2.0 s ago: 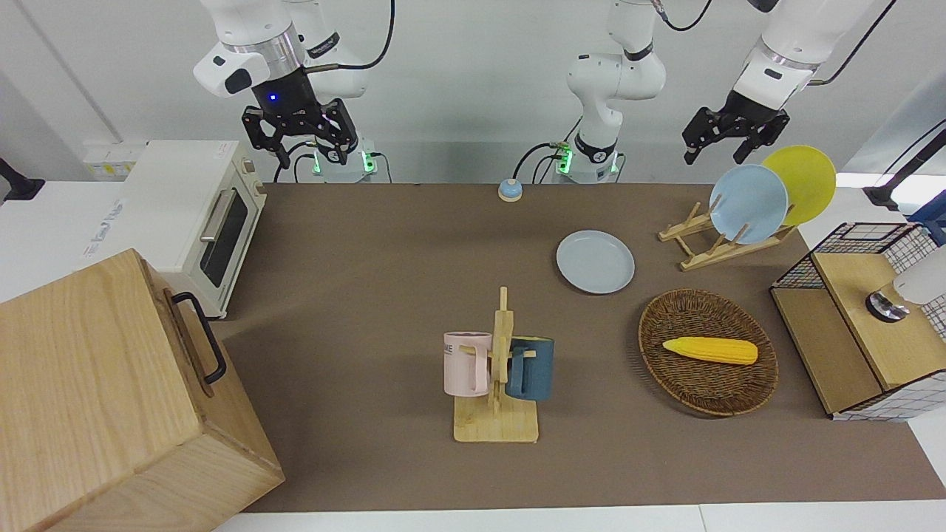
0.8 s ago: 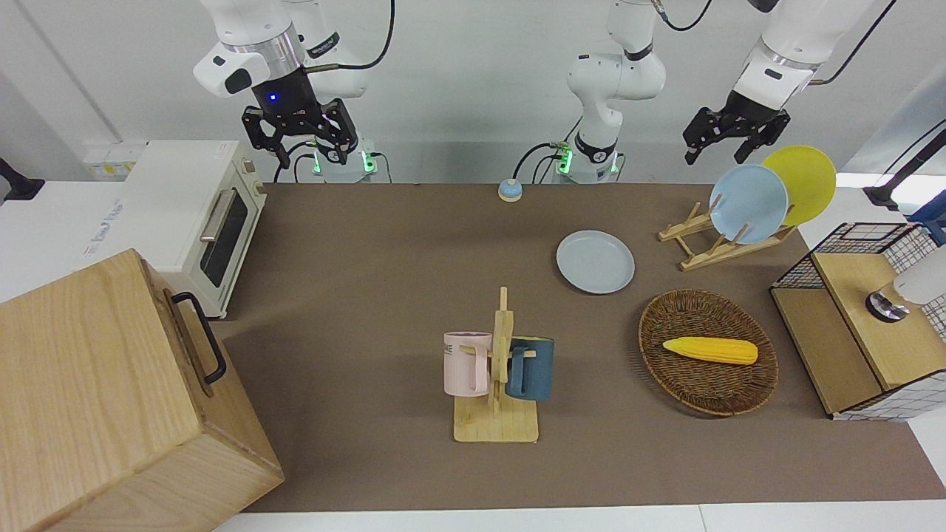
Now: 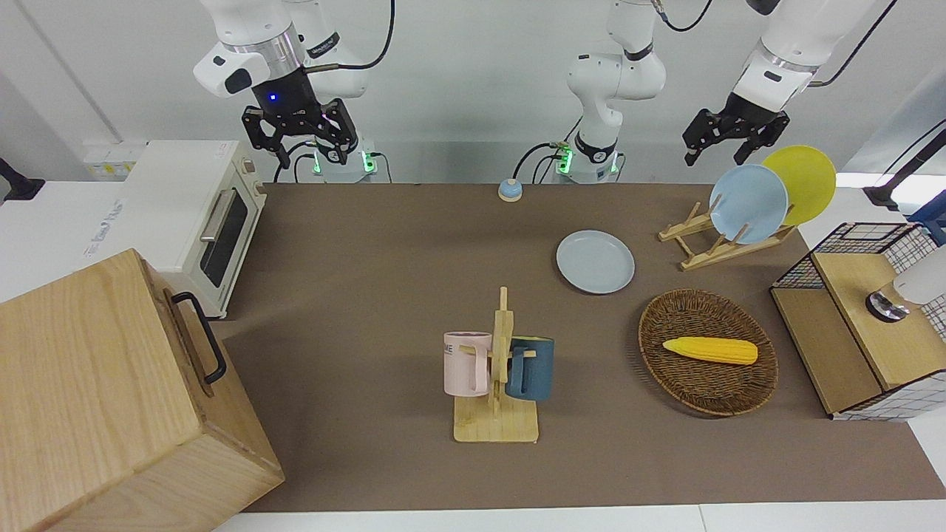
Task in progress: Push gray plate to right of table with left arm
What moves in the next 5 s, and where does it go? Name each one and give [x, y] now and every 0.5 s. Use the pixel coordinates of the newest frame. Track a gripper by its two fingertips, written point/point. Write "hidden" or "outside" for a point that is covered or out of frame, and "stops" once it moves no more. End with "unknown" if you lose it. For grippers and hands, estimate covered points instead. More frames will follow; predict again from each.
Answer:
robot's left gripper: [690, 162]/[736, 160] [688, 162]/[733, 160] [690, 167]/[734, 164] [682, 173]/[726, 171] [668, 200]/[710, 197] [649, 219]/[688, 216] [642, 231]/[679, 227] [631, 241]/[666, 238] [622, 248]/[656, 245] [615, 250]/[647, 247] [617, 254]/[634, 253]

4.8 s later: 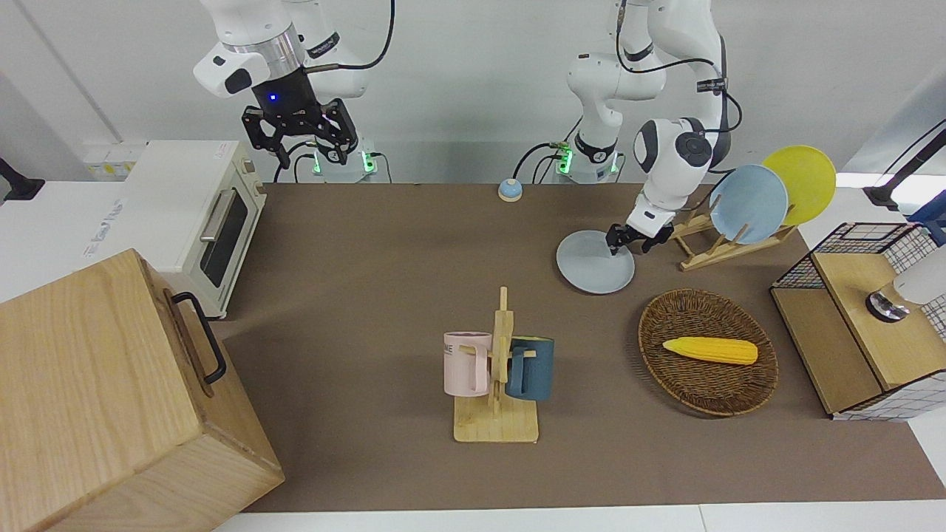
gray plate: [596, 262] [596, 262] [593, 259] [572, 259] [548, 257] [530, 257] [512, 256] [494, 256] [473, 256] [447, 255] [434, 253]
robot's left gripper: [614, 253]/[642, 250] [624, 255]/[626, 254] [624, 254]/[625, 254] [604, 254]/[605, 254] [581, 252]/[582, 252] [553, 250]/[553, 250] [531, 249]/[532, 249] [515, 248]/[516, 248] [495, 250]/[496, 250] [477, 246]/[478, 246] [466, 245]/[467, 244]

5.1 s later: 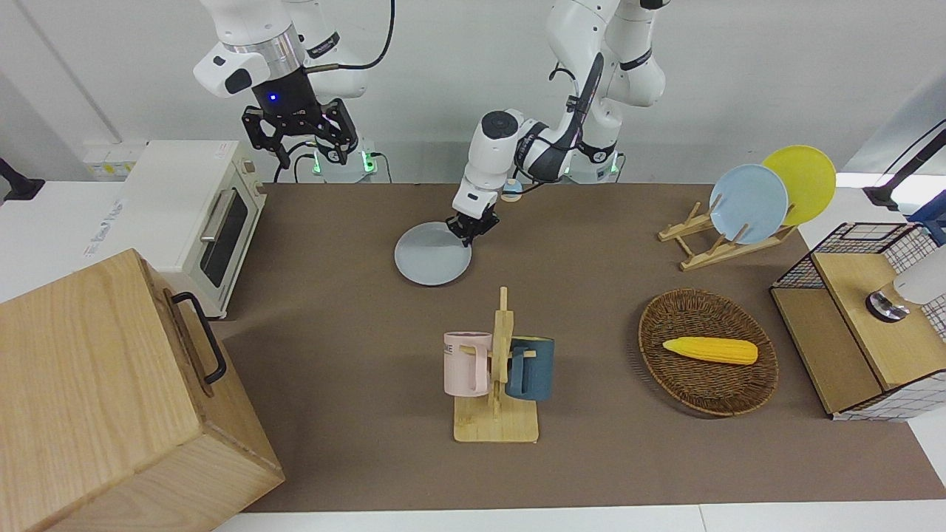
robot's left gripper: [463, 245]/[464, 245] [453, 248]/[454, 248] [446, 251]/[455, 249] [434, 249]/[467, 244] [439, 246]/[473, 239] [469, 240]/[504, 234] [533, 244]/[570, 238] [591, 242]/[629, 237] [622, 224]/[662, 219] [643, 210]/[685, 205] [659, 188]/[702, 183]

